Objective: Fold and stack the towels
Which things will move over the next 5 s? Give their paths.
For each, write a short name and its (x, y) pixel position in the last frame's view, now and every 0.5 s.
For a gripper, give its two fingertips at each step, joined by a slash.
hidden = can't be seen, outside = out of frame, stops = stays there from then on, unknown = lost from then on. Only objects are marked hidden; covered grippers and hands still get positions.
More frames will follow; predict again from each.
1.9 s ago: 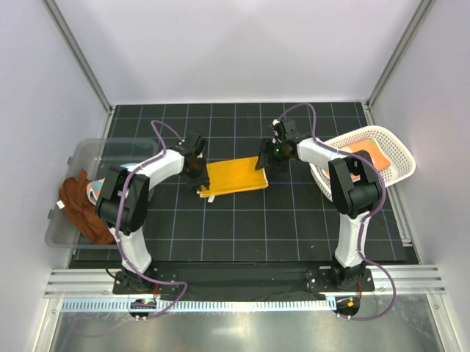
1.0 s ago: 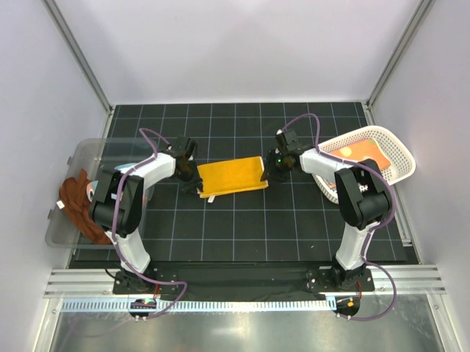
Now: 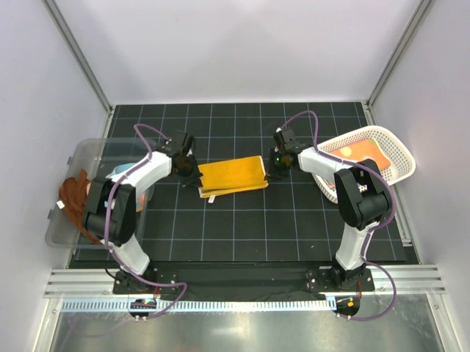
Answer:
robot's left gripper: (202, 186)/(202, 186) (203, 188)/(203, 188) (205, 202)/(205, 202) (200, 197)/(200, 197) (196, 183)/(196, 183) (196, 195)/(196, 195) (198, 197)/(198, 197) (198, 198)/(198, 198) (194, 201)/(200, 199) (195, 185)/(200, 184) (188, 180)/(195, 178)
robot's right gripper: (265, 179)/(265, 179) (265, 169)/(265, 169) (271, 181)/(271, 181) (268, 182)/(268, 182) (266, 181)/(267, 181) (266, 182)/(266, 182) (266, 185)/(266, 185) (267, 185)/(267, 185) (267, 186)/(272, 187) (258, 167)/(263, 169) (257, 186)/(266, 188)

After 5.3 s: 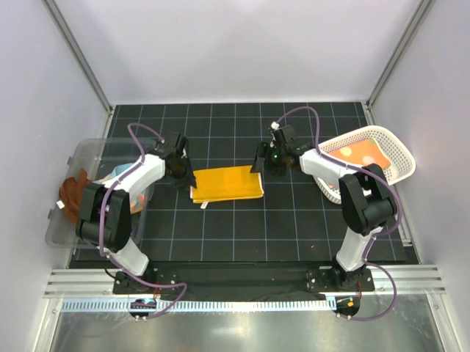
yellow towel: (226, 184) (226, 185) (235, 184) (282, 175) (325, 165) (345, 159) (348, 158) stops
robot's left gripper: (191, 189)/(196, 187) (194, 207)/(196, 206) (194, 207)/(197, 205) (194, 181)/(201, 178) (197, 188)/(204, 185) (198, 181)/(205, 179) (198, 181)/(206, 178) (192, 172)/(200, 170) (105, 173)/(119, 162) (125, 191)/(125, 191) (119, 109)/(123, 107)
robot's right gripper: (251, 172)/(265, 175) (247, 179)/(259, 180) (256, 187)/(256, 187) (300, 171)/(300, 171) (349, 150)/(350, 150) (370, 147)/(370, 147) (373, 141)/(373, 141) (367, 137)/(387, 134) (294, 118)/(321, 117) (279, 136)/(305, 135) (280, 132)/(306, 133)

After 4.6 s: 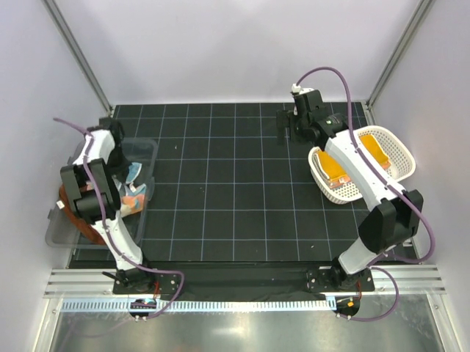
blue polka-dot towel: (119, 190) (119, 190) (119, 190) (120, 191) (121, 191) (133, 154) (242, 185) (242, 213) (242, 213) (241, 211) (243, 200)
robot's left gripper: (124, 183)/(124, 183) (109, 123)/(116, 118) (111, 206)/(126, 196) (114, 198)/(118, 196) (122, 217)/(125, 214) (136, 120)/(136, 120) (216, 197)/(219, 197) (216, 172)/(231, 171) (240, 172)/(250, 173) (244, 176)/(250, 177) (243, 160)/(243, 160)
robot's right gripper: (280, 138)/(306, 138) (279, 132)/(305, 134) (277, 132)/(304, 134) (276, 131)/(301, 133) (272, 128)/(298, 130) (279, 127)/(305, 130) (287, 155)/(312, 159) (275, 175)/(290, 180) (279, 209)/(292, 215) (282, 217)/(285, 218) (287, 180)/(287, 180)

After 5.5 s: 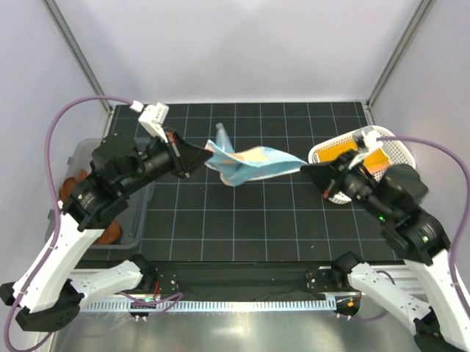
blue polka-dot towel: (251, 161) (252, 192) (233, 177) (229, 170) (229, 178) (228, 186) (228, 190) (228, 191) stops
robot's left gripper: (212, 150)/(212, 150) (214, 138)/(214, 138) (193, 114)/(193, 114) (199, 124)/(199, 124) (194, 142)/(194, 142) (195, 174)/(195, 174) (194, 189)/(196, 188) (184, 196)/(194, 189) (188, 193)/(201, 185) (198, 193)/(209, 188) (201, 193)/(211, 190)
robot's right gripper: (300, 164)/(300, 164) (299, 138)/(299, 138) (263, 106)/(263, 106) (255, 112)/(256, 112) (256, 144)/(256, 144) (259, 178)/(259, 177) (260, 187)/(260, 187) (255, 198)/(256, 198) (261, 207)/(261, 207) stops

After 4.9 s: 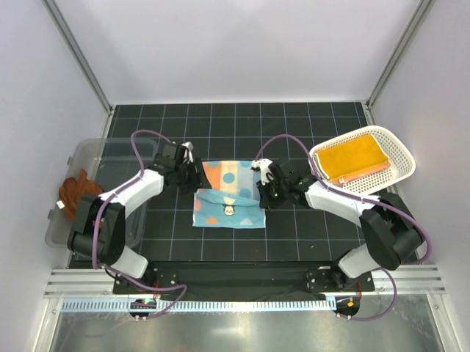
blue polka-dot towel: (228, 194) (228, 194) (228, 194) (229, 194) (229, 194) (229, 196) (227, 198) (226, 203) stops
robot's left gripper: (200, 190)/(211, 187) (199, 198)/(210, 195) (198, 191)/(207, 189) (204, 194)/(204, 194) (201, 182)/(201, 182) (198, 202)/(198, 202) (194, 199)/(194, 199) (192, 215)/(192, 215) (175, 214)/(188, 209) (183, 198)/(197, 194) (190, 182)/(196, 180)
robot's right gripper: (261, 206)/(261, 206) (261, 205)/(261, 205) (261, 205)/(261, 205) (262, 204)/(262, 204) (265, 194)/(265, 194) (266, 209)/(266, 209) (263, 209)/(263, 209) (261, 220)/(261, 220) (261, 227)/(267, 225) (254, 210)/(261, 208) (259, 182)/(266, 182)

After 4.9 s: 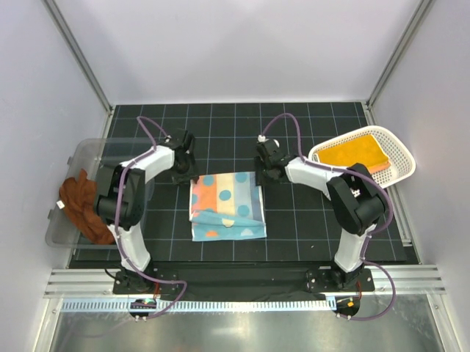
blue polka-dot towel: (226, 205) (227, 196) stops
robot's left gripper: (186, 185)/(195, 182) (198, 159)/(204, 158) (198, 181)/(206, 178) (200, 199)/(208, 196) (186, 211)/(197, 208) (192, 214)/(199, 211) (187, 216)/(196, 212) (190, 213)/(193, 212) (186, 212)/(193, 210) (191, 218)/(194, 217) (191, 214)/(192, 214)
robot's right gripper: (257, 183)/(265, 183) (255, 161)/(260, 161) (248, 176)/(253, 176) (250, 198)/(256, 198) (258, 202)/(262, 203) (258, 216)/(261, 218) (260, 215)/(264, 217) (261, 216)/(262, 216) (262, 215)/(262, 215) stops

